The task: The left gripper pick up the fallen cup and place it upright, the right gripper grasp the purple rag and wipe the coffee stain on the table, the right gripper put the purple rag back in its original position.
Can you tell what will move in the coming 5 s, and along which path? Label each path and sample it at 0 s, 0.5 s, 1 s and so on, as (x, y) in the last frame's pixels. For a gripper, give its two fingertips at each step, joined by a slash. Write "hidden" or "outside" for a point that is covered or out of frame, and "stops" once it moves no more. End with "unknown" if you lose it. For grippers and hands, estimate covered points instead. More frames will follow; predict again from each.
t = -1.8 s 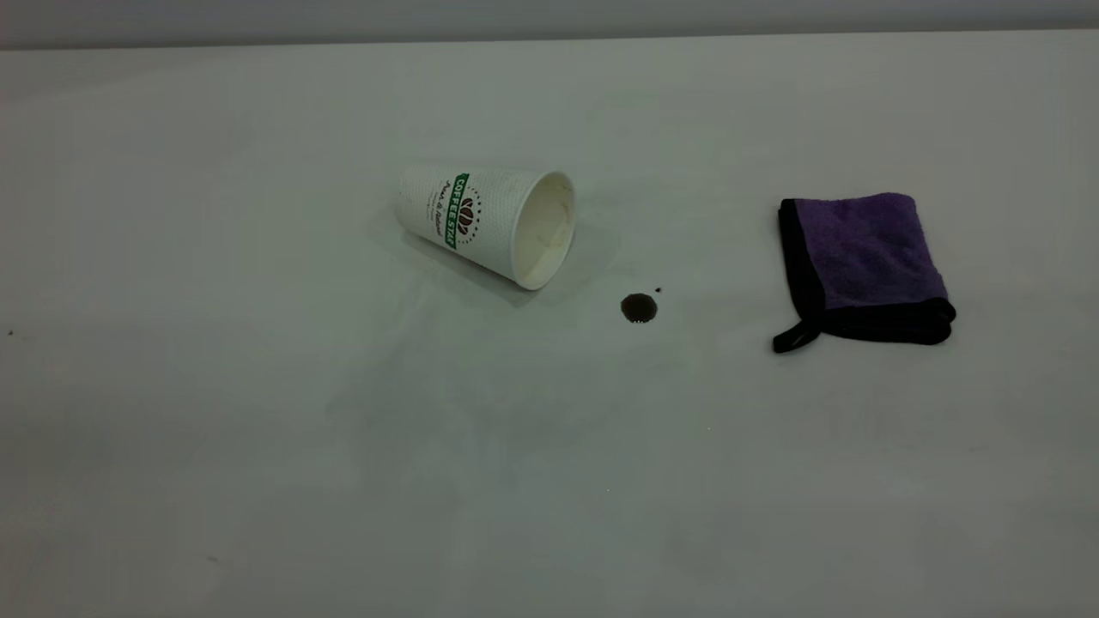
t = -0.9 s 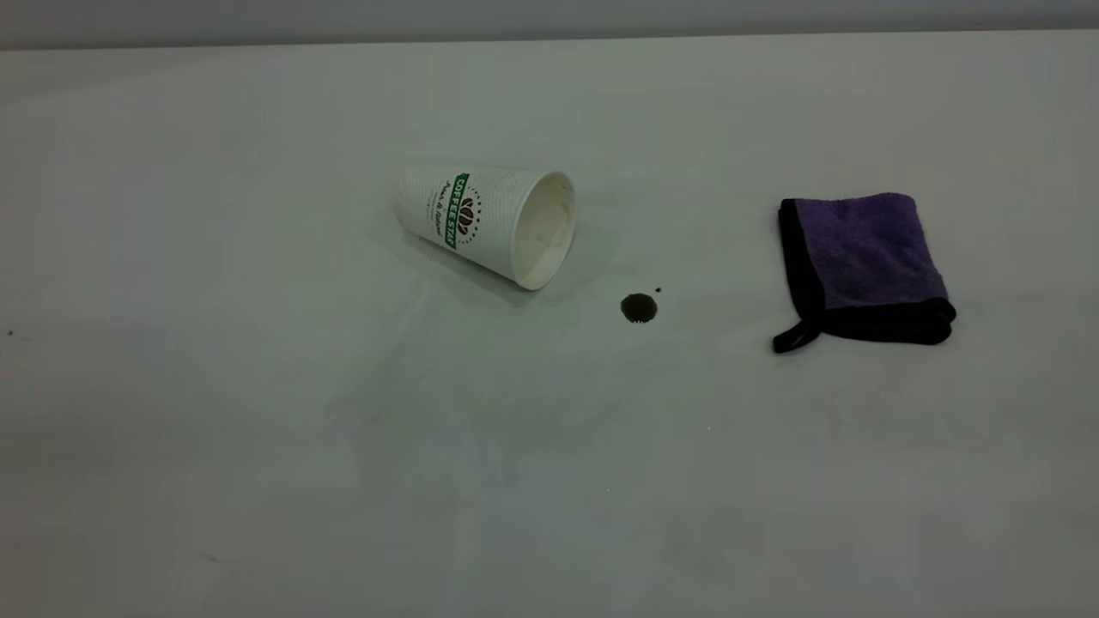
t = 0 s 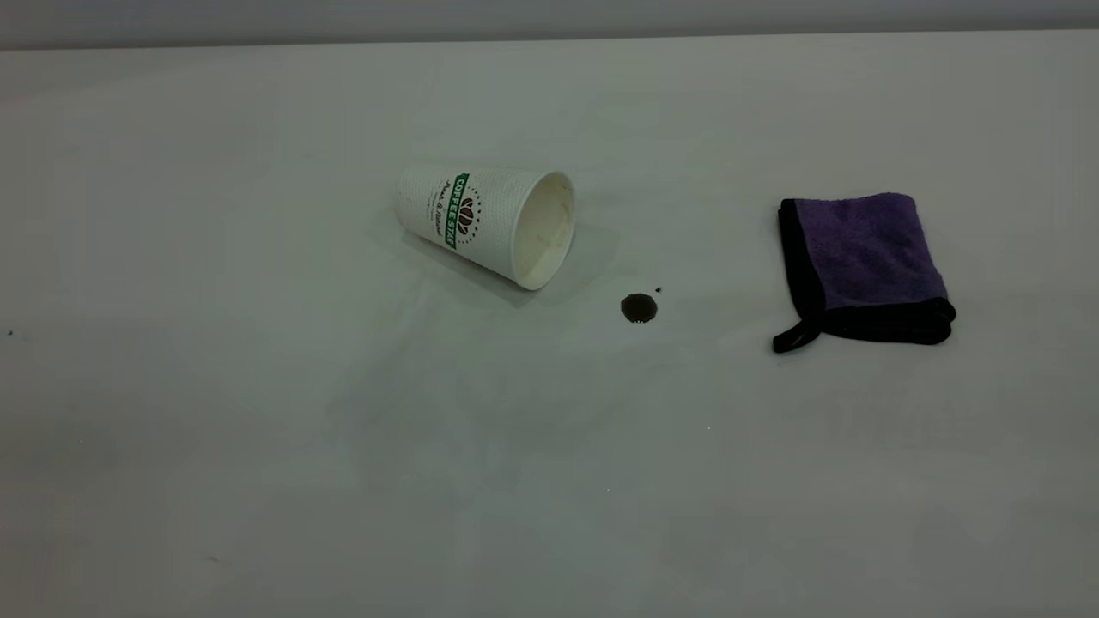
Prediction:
white paper coffee cup: (489, 221) (489, 221) (489, 221) (489, 221) (489, 221) (489, 221) (489, 221) (483, 220) (461, 207) (435, 190) (410, 174)
robot's left gripper: outside outside outside (165, 63)/(255, 90) (466, 85)/(540, 125) (520, 121)/(588, 164) (497, 152)/(560, 197) (481, 158)/(539, 202) (484, 164)/(490, 169) (361, 40)/(364, 42) (324, 86)/(327, 86)

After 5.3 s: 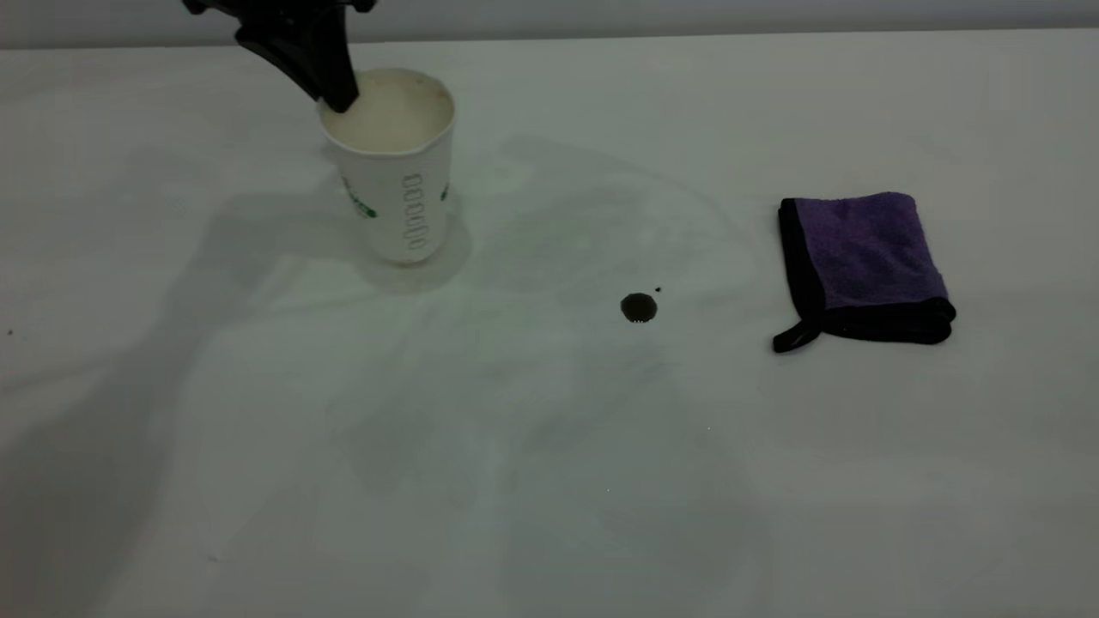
white paper coffee cup: (393, 163) (407, 172) (420, 182) (428, 187) stops
robot's left gripper: (342, 104)/(344, 104) (377, 125)/(379, 125) (372, 141)/(388, 142) (337, 117)/(385, 121) outside outside outside outside outside outside outside

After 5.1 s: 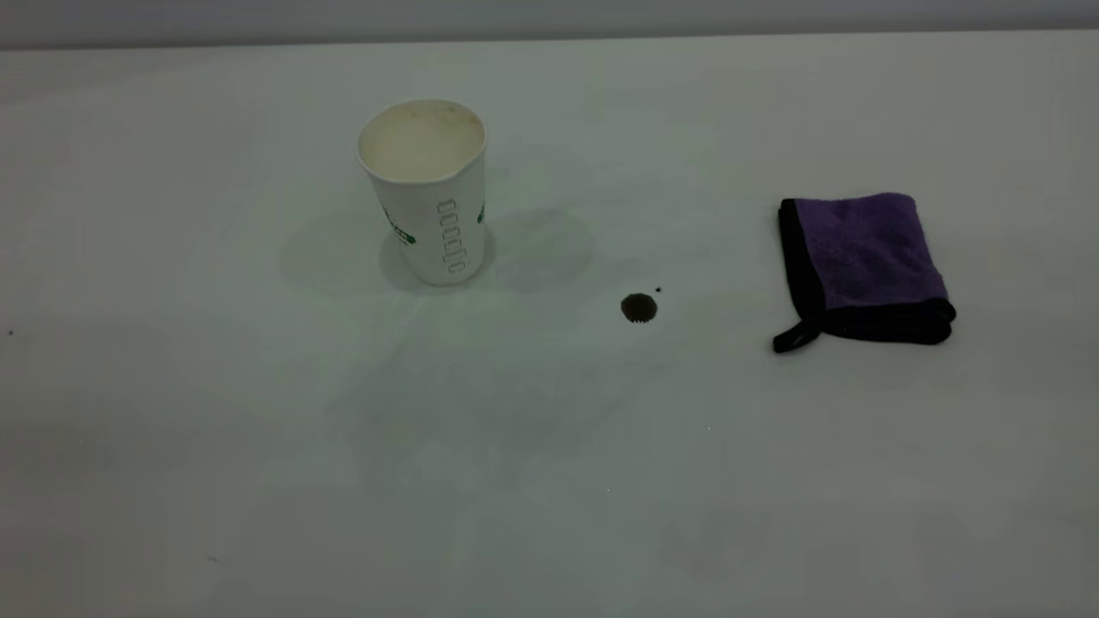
purple rag with black trim: (864, 270) (864, 270) (864, 270) (864, 270) (864, 270) (833, 272) (721, 279) (620, 333) (578, 374) (709, 303) (840, 257)
robot's right gripper: outside outside (949, 177)/(1021, 159) (846, 242)/(910, 231) (844, 233)/(903, 215) (858, 269)/(901, 253) (717, 256)/(722, 254) (632, 309)/(637, 307) (557, 400)/(562, 396) (702, 260)/(707, 258) (892, 258)/(902, 257)

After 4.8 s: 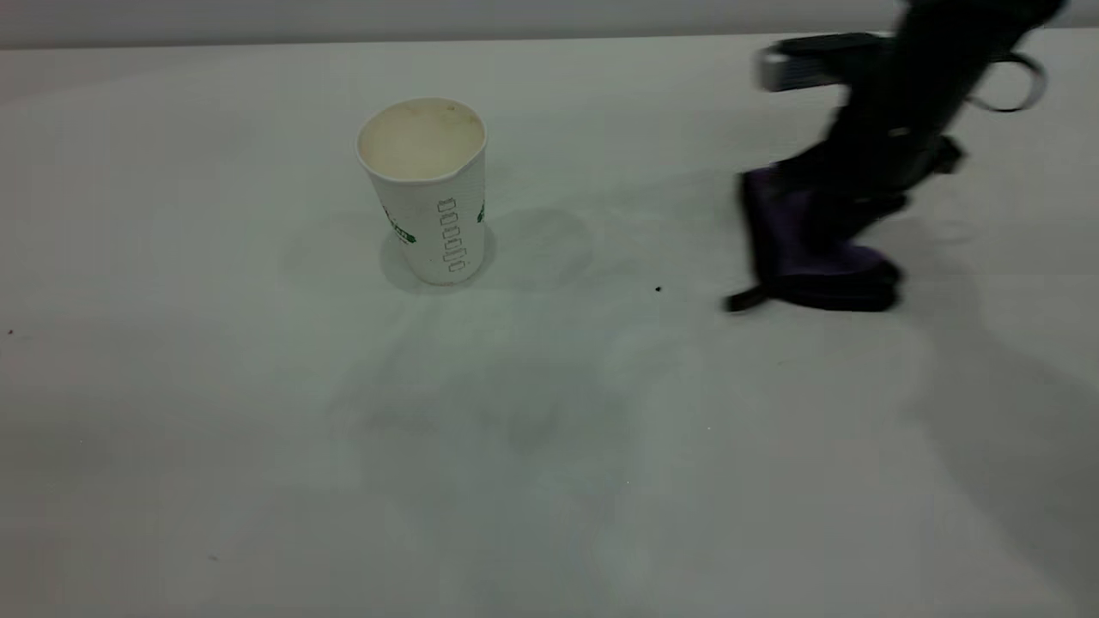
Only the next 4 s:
purple rag with black trim: (812, 245) (870, 270) (845, 287) stops
robot's right gripper: (822, 241)/(829, 239) (872, 268)/(893, 264) (835, 225)/(874, 217) outside outside outside outside outside outside

